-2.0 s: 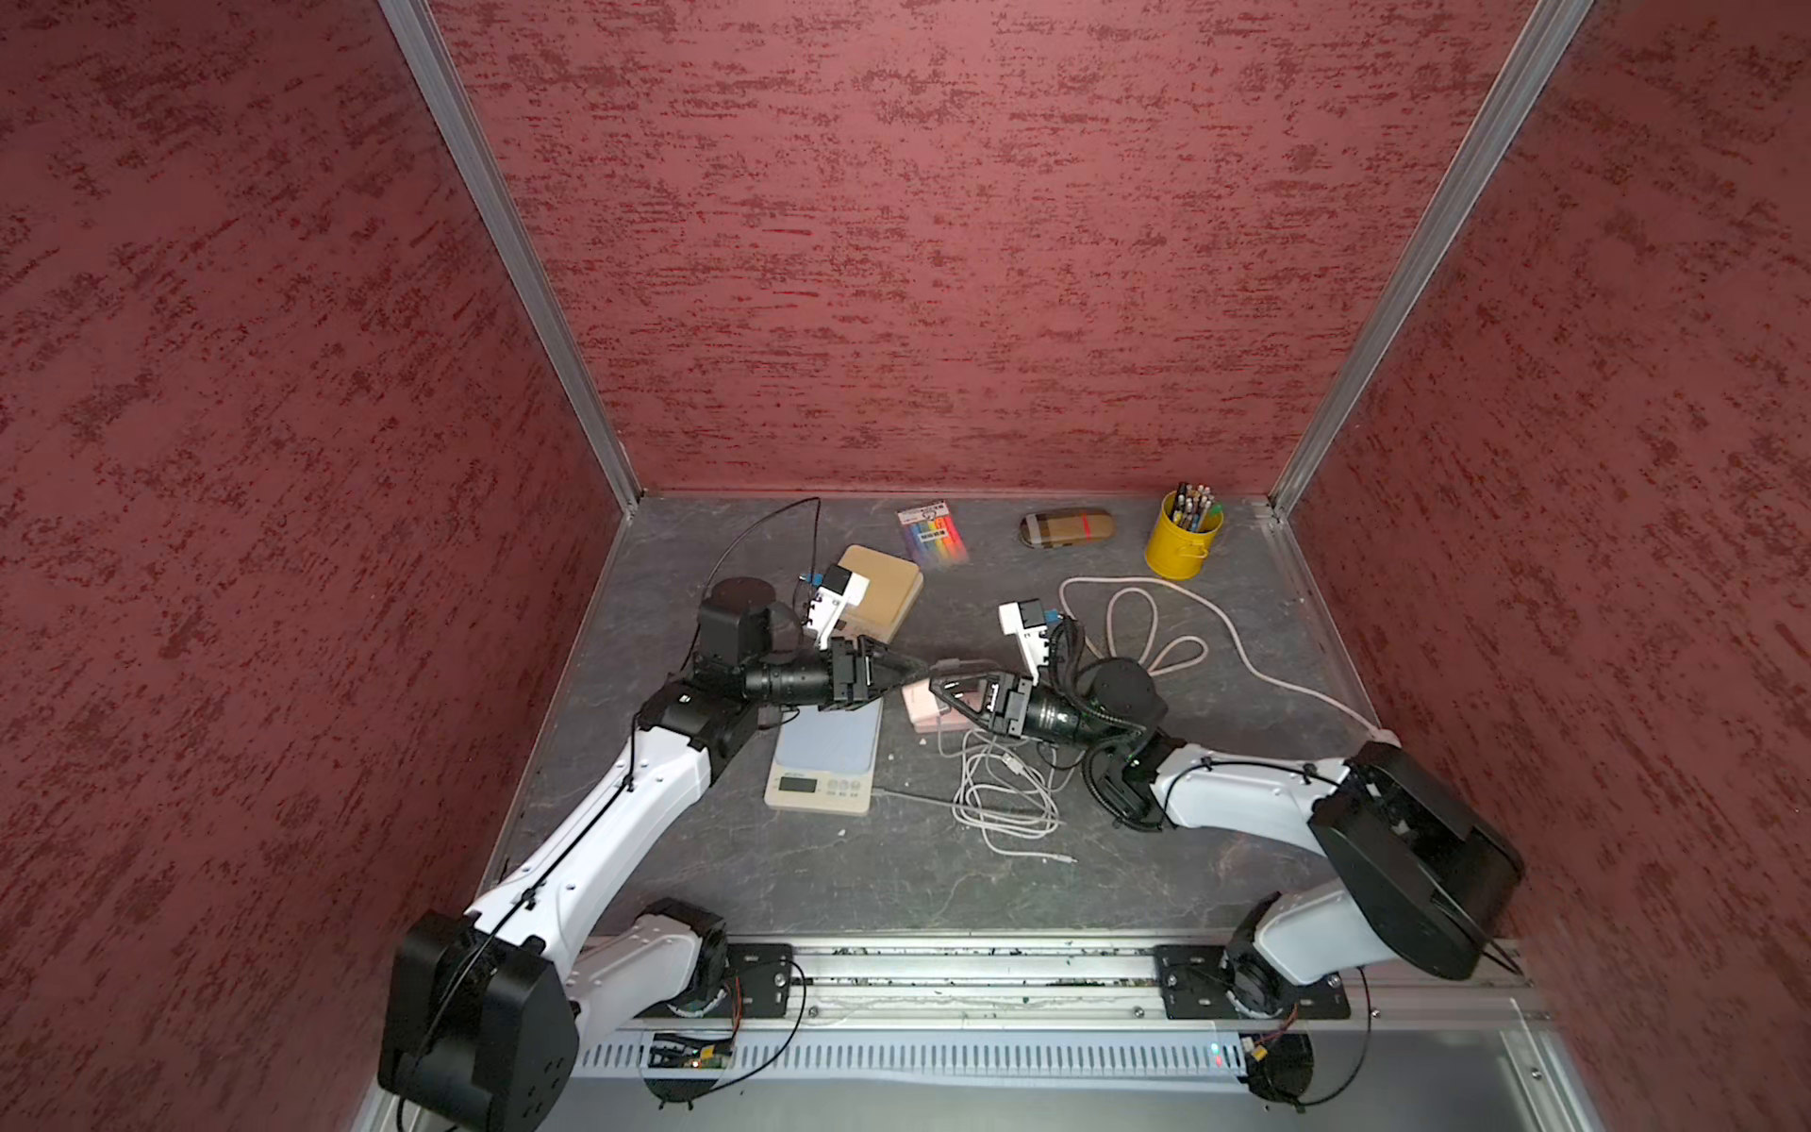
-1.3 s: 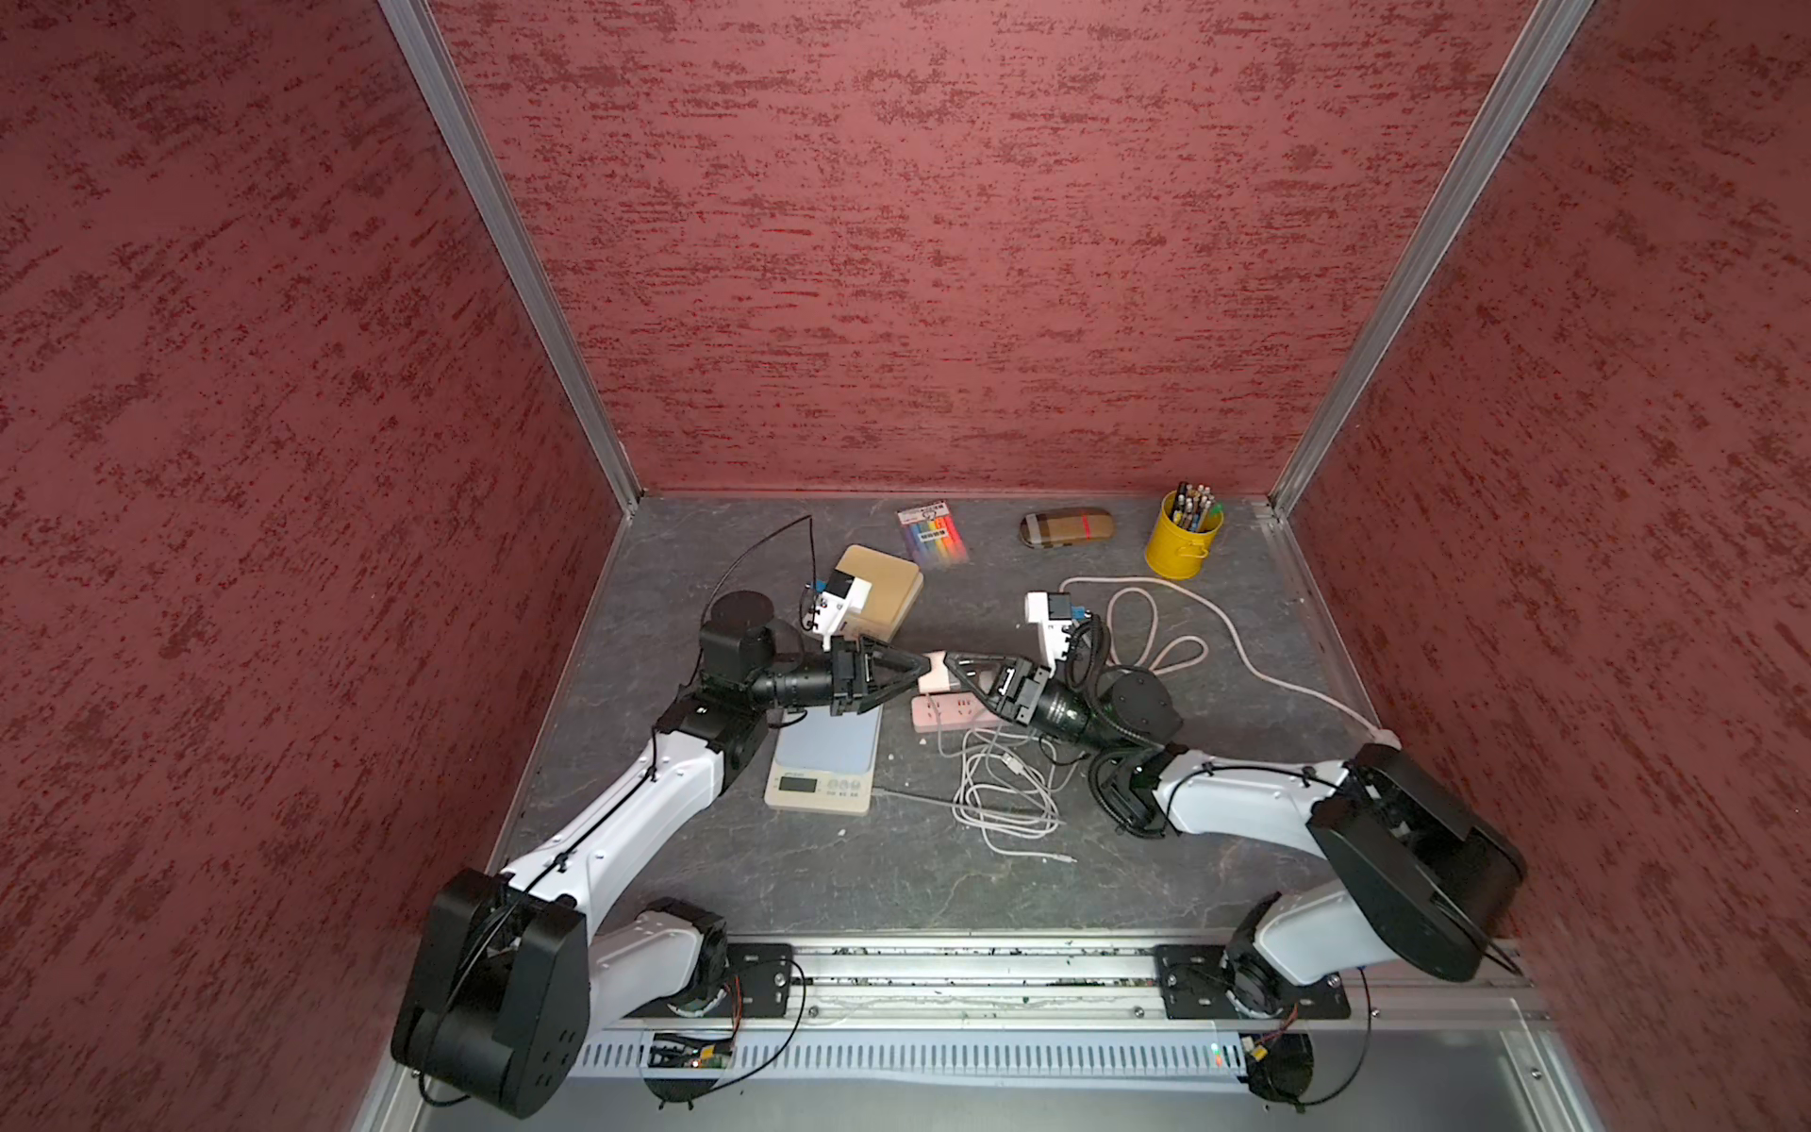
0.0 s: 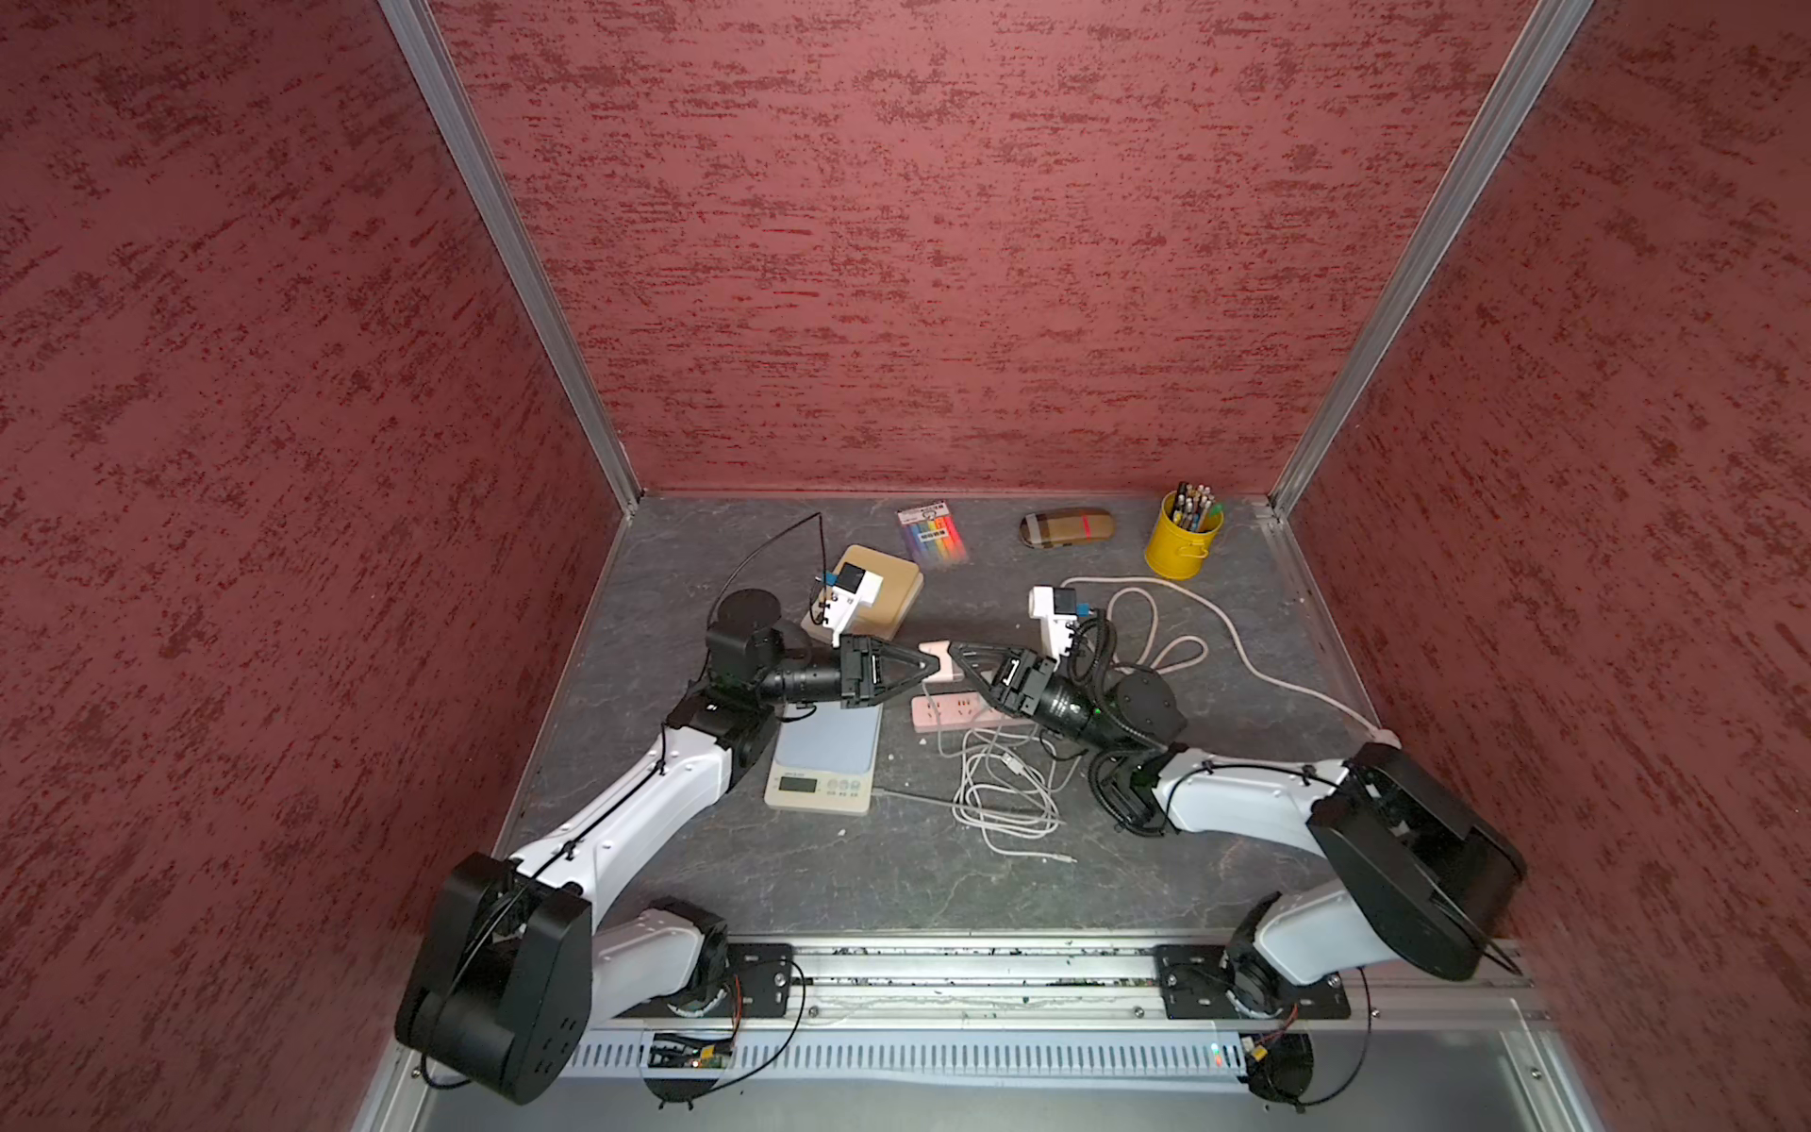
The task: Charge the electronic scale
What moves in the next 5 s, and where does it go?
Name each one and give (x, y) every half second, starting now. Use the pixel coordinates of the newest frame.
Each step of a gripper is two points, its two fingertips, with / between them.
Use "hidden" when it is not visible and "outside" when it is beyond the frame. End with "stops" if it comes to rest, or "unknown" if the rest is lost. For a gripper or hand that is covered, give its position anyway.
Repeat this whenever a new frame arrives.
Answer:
pink charger adapter: (937, 662) (918, 649) (863, 628) (894, 707) hidden hidden hidden hidden hidden hidden hidden
robot's left gripper: (934, 669)/(937, 666) (915, 654)/(919, 650) (848, 635)/(861, 638) (900, 706)/(906, 720) (918, 693)/(920, 709) stops
robot's right gripper: (951, 644)/(949, 646) (954, 645)/(959, 649) (1037, 606)/(1073, 616) (1048, 698)/(1081, 709) (1052, 697)/(1084, 707) (1050, 703)/(1081, 713) stops

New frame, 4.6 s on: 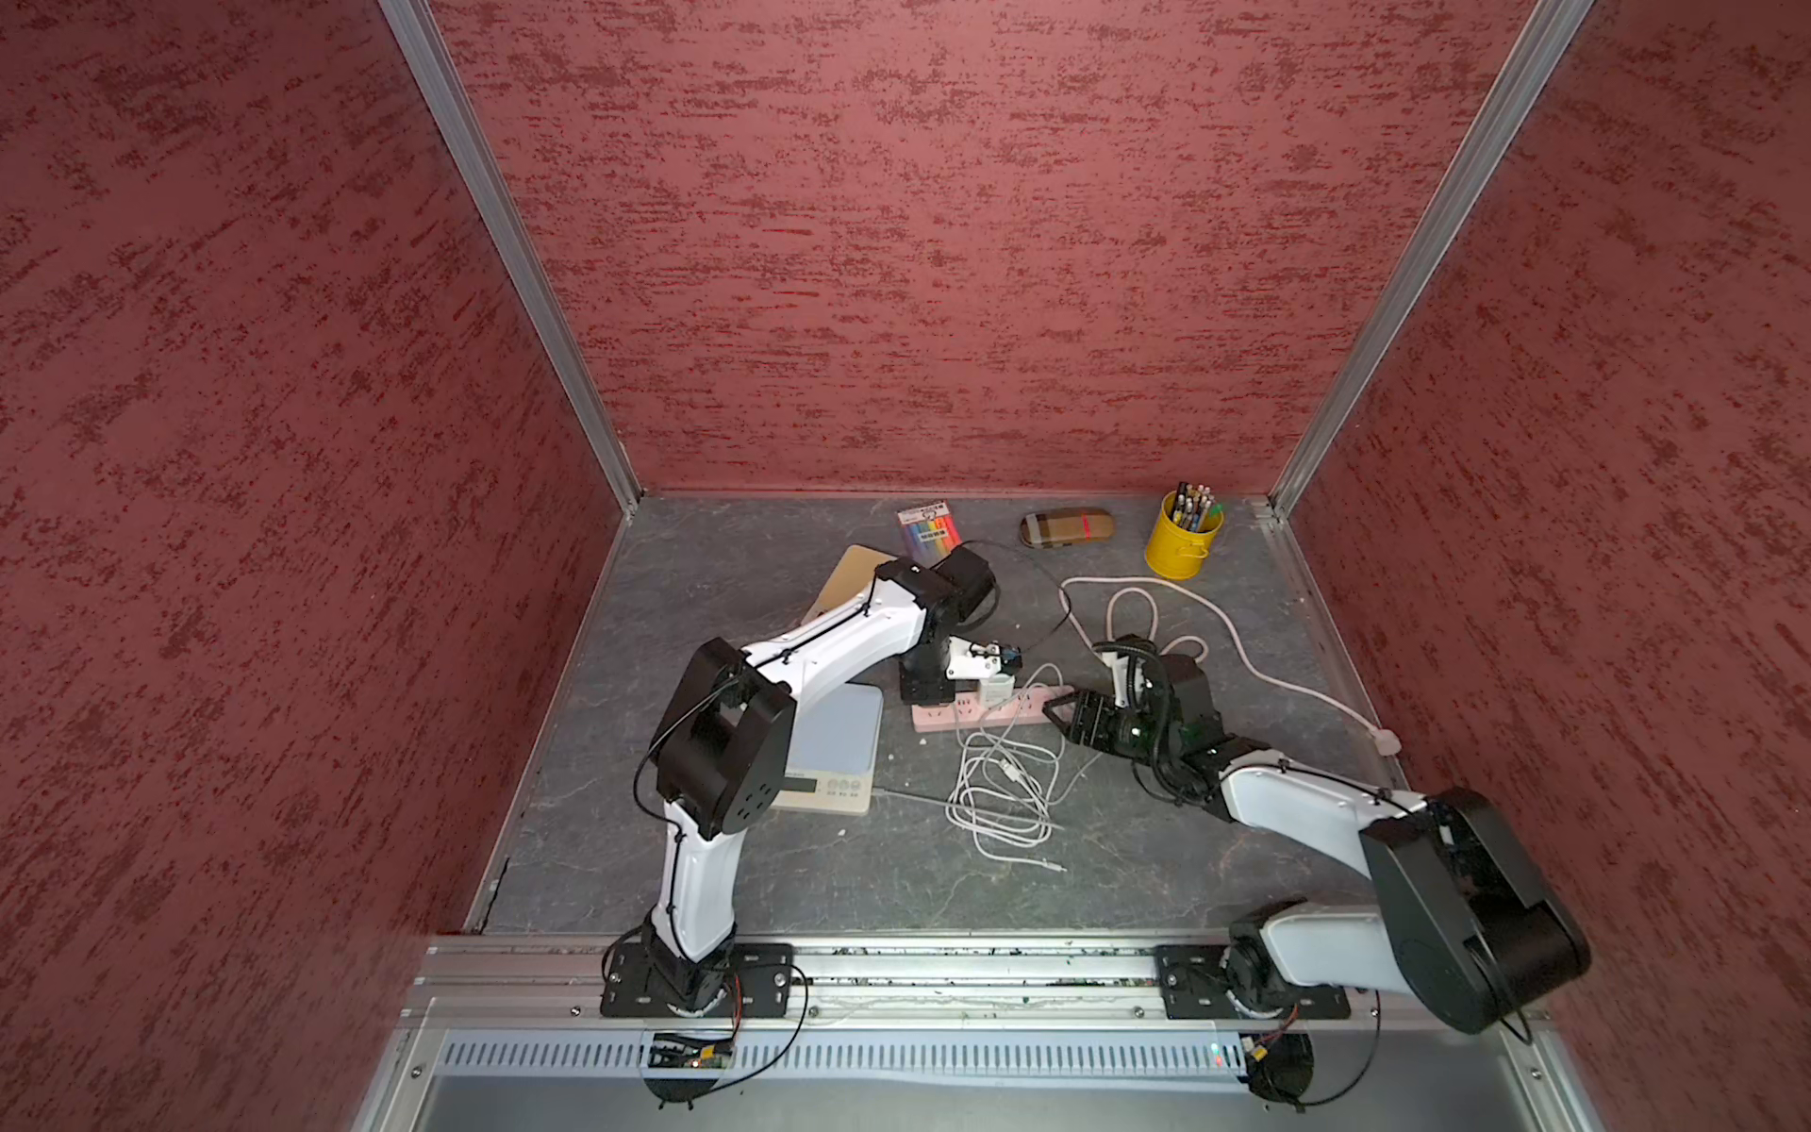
robot's left gripper: (927, 683)/(928, 698) (926, 684)/(927, 700) (924, 685)/(925, 700) (923, 687)/(923, 702) (929, 689)/(929, 705) (933, 691)/(934, 706) (930, 698)/(933, 713) (932, 696)/(935, 712) (944, 697)/(956, 745) (913, 696)/(933, 753) (889, 703)/(916, 760)
robot's right gripper: (1044, 706)/(1073, 715) (1044, 707)/(1072, 715) (1043, 707)/(1072, 715) (1043, 707)/(1072, 715) (1044, 707)/(1072, 715) (1044, 705)/(1072, 713) (1045, 706)/(1073, 714) (1046, 702)/(1073, 712) (1072, 685)/(1098, 692) (1040, 751)/(1060, 751) (1015, 773)/(1023, 772)

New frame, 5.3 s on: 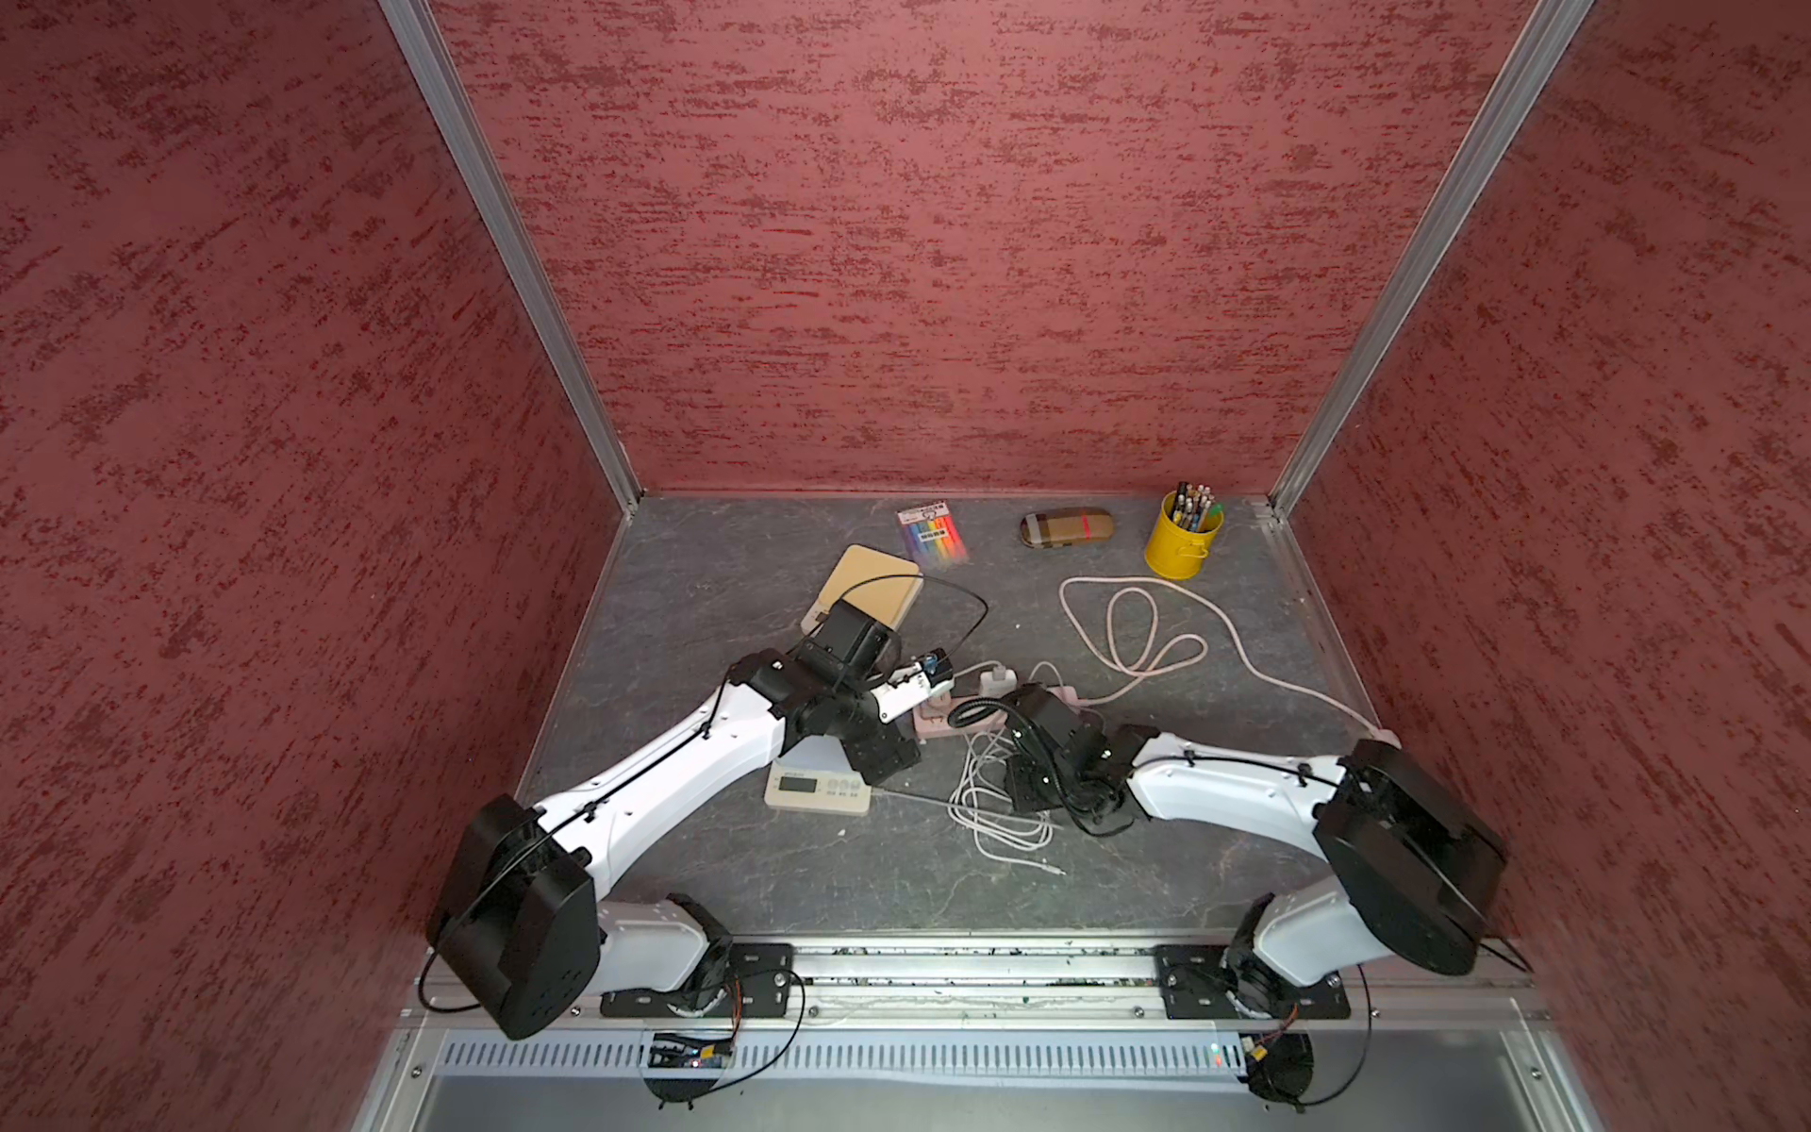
robot's left gripper: (888, 702)/(915, 760) (879, 692)/(915, 745) (891, 645)/(928, 676) (924, 651)/(951, 673) (898, 644)/(925, 657) (912, 656)/(929, 669) (959, 678)/(971, 687) (981, 669)/(981, 669) (951, 643)/(951, 644) (948, 637)/(949, 638) (920, 621)/(921, 621)
robot's right gripper: (1005, 787)/(1029, 783) (1029, 779)/(1037, 776) (1032, 710)/(1039, 706) (986, 725)/(992, 719) (993, 773)/(998, 765) (986, 738)/(990, 730) (983, 695)/(989, 688) (976, 697)/(981, 689) (1035, 656)/(1049, 652) (958, 654)/(960, 661) (1000, 641)/(995, 651)

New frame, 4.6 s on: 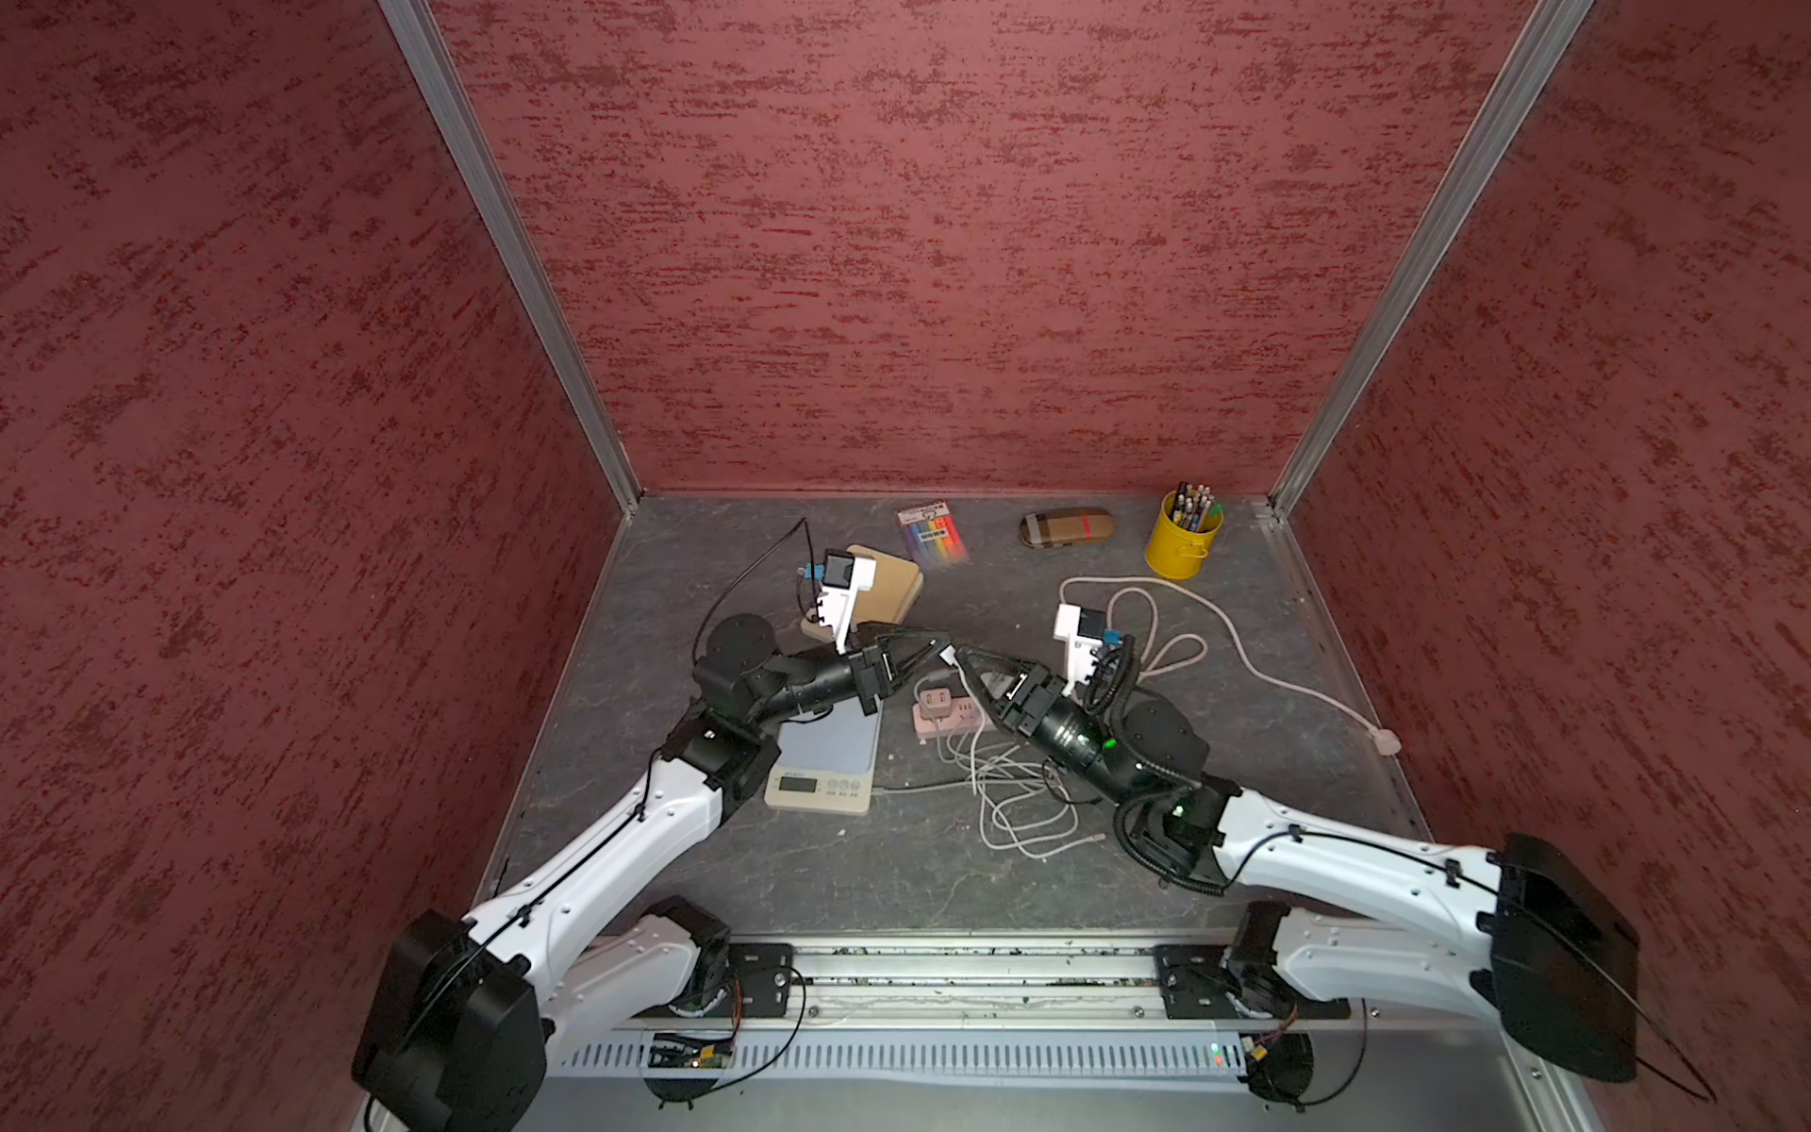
white charging cable: (1022, 778) (1017, 778) (1012, 778) (1010, 778) (1010, 778) (1010, 778) (1010, 778) (1010, 779) (1010, 782) (1010, 790) (1008, 818)
robot's left gripper: (948, 636)/(948, 637) (916, 620)/(917, 620) (904, 621)/(905, 620) (899, 638)/(900, 637) (889, 635)/(890, 634) (891, 635)/(891, 634) (889, 630)/(890, 630) (891, 630)/(892, 630) (901, 640)/(902, 639) (890, 667)/(904, 652) (853, 725)/(868, 708)
robot's right gripper: (957, 653)/(958, 661) (987, 644)/(983, 654) (908, 650)/(903, 664) (921, 628)/(916, 642) (901, 636)/(899, 652) (898, 639)/(896, 657) (892, 654)/(892, 673) (916, 655)/(915, 672) (916, 650)/(915, 656) (926, 658)/(927, 659) (850, 628)/(853, 628)

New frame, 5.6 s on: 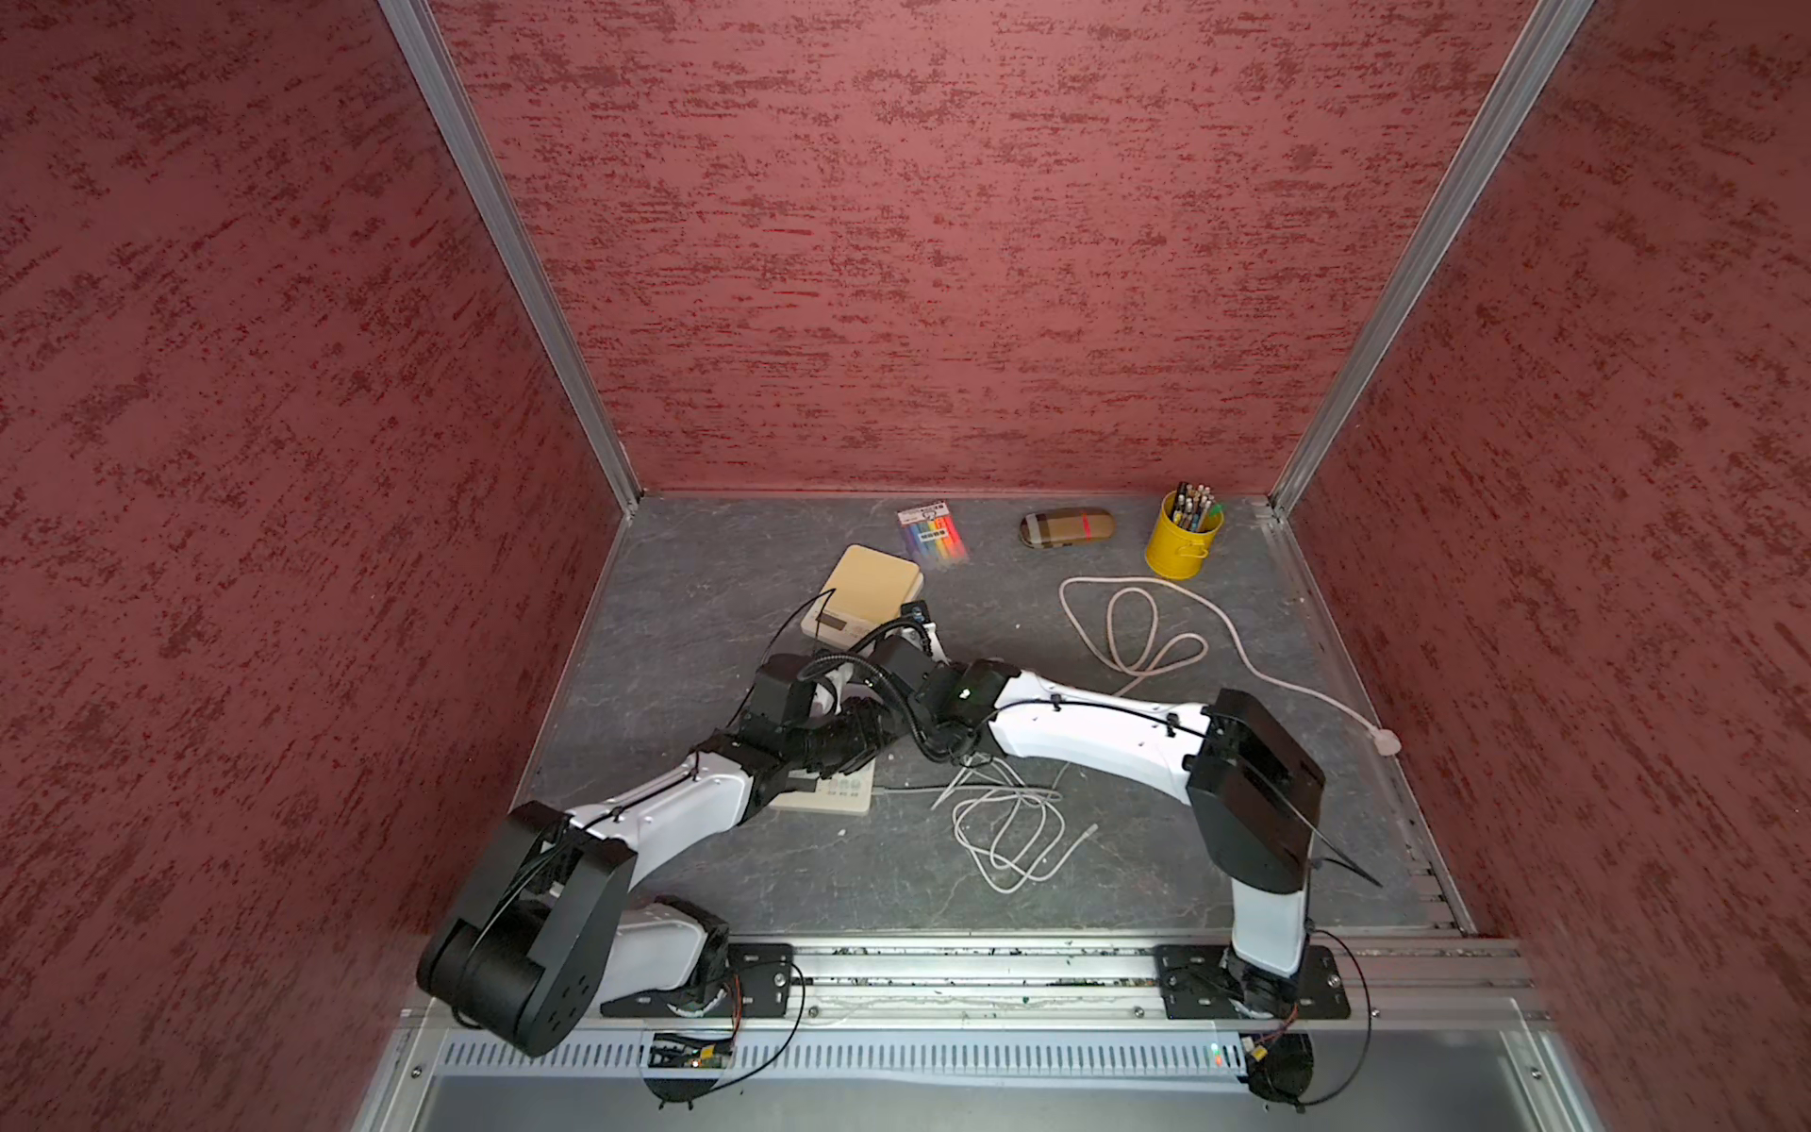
pink charger adapter: hidden hidden (942, 695) (942, 693) (942, 693) hidden hidden hidden (973, 736) stops
robot's left gripper: (893, 738)/(911, 725) (902, 722)/(920, 711) (915, 717)/(932, 707) (919, 669)/(939, 661) (939, 663)/(949, 657) (952, 679)/(958, 676) (962, 697)/(968, 695) (971, 708)/(979, 708) (975, 716)/(986, 718) stops
robot's right gripper: (923, 682)/(926, 681) (951, 676)/(955, 675) (964, 675)/(967, 674) (959, 657)/(963, 657) (964, 660)/(967, 661) (964, 667)/(967, 667) (987, 689)/(990, 689) (986, 695)/(989, 695) (992, 713)/(995, 712) stops

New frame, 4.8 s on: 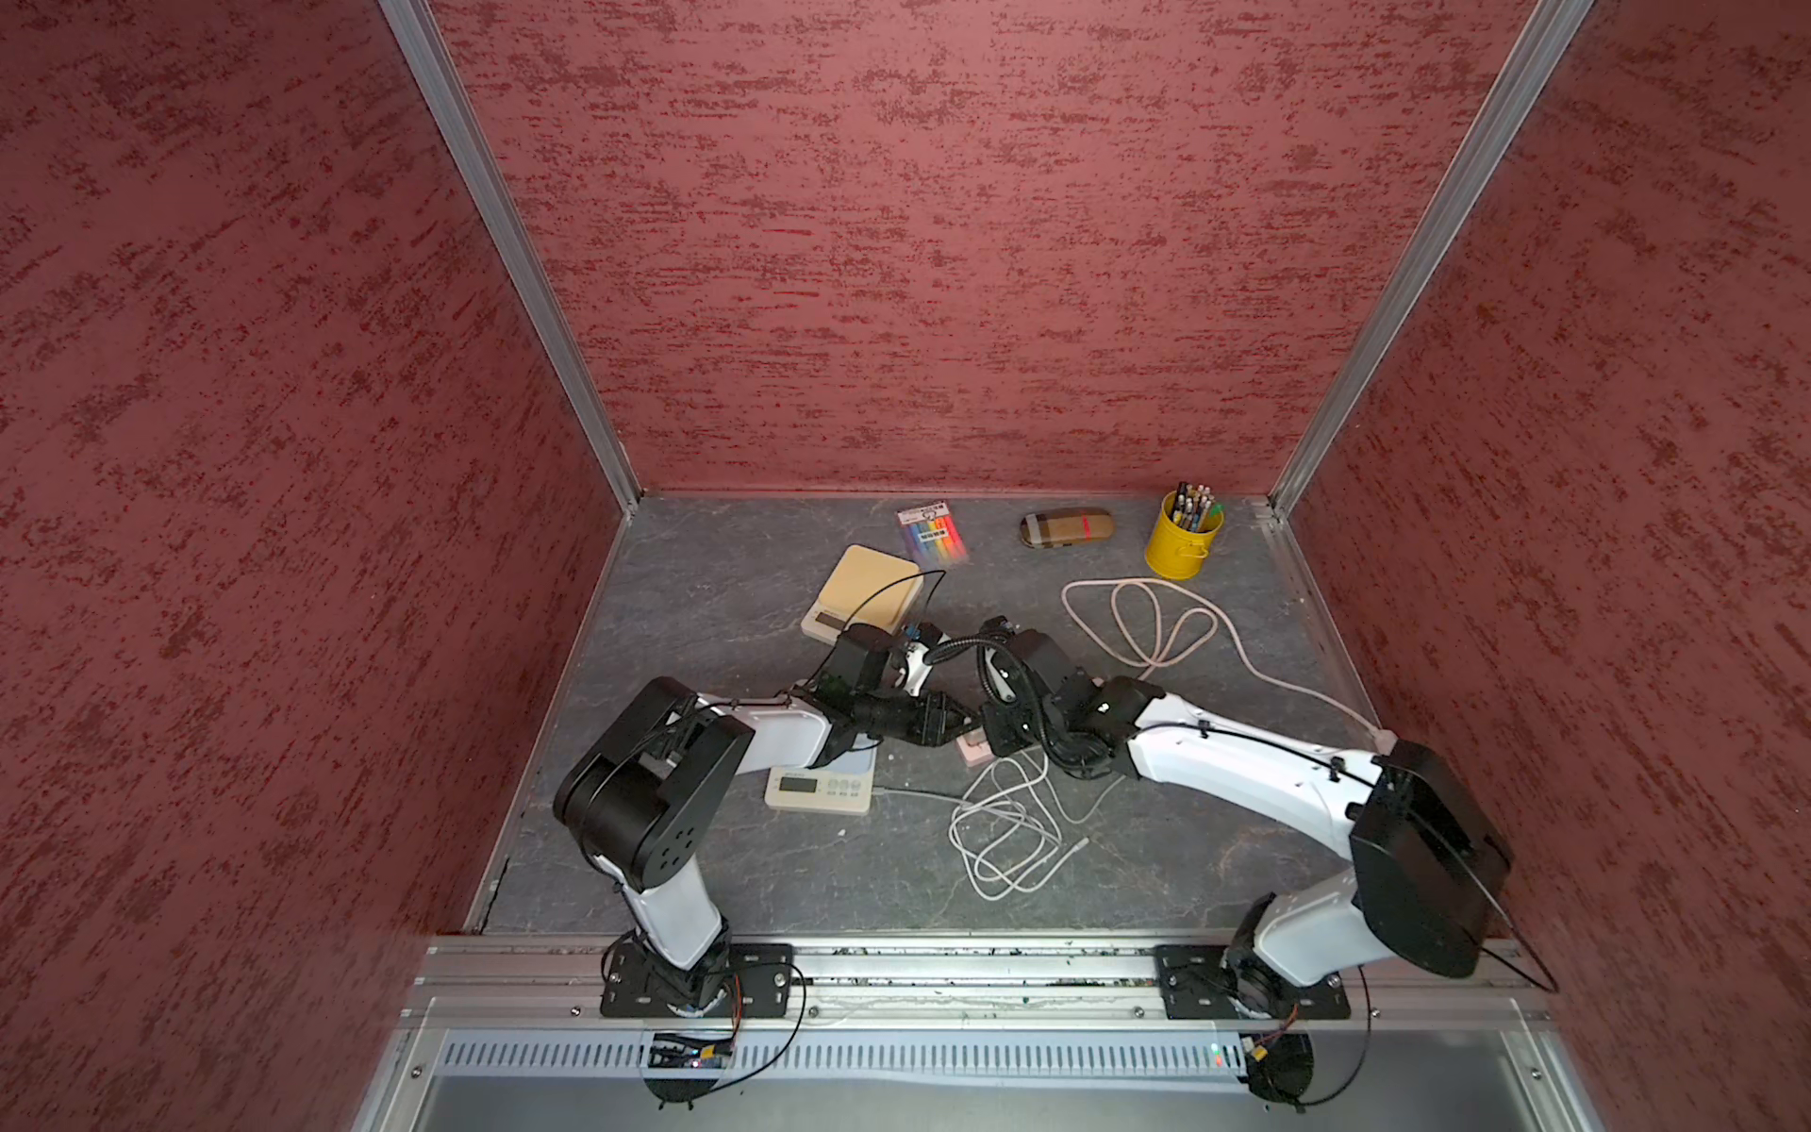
robot's left gripper: (967, 721)/(980, 724) (976, 716)/(982, 718) (980, 711)/(982, 712) (981, 710)/(983, 711) (984, 723)/(991, 726) (933, 692)/(948, 709) (952, 715)/(960, 742) (958, 734)/(960, 745) (966, 735)/(967, 737) (974, 721)/(975, 724) (965, 714)/(967, 717)

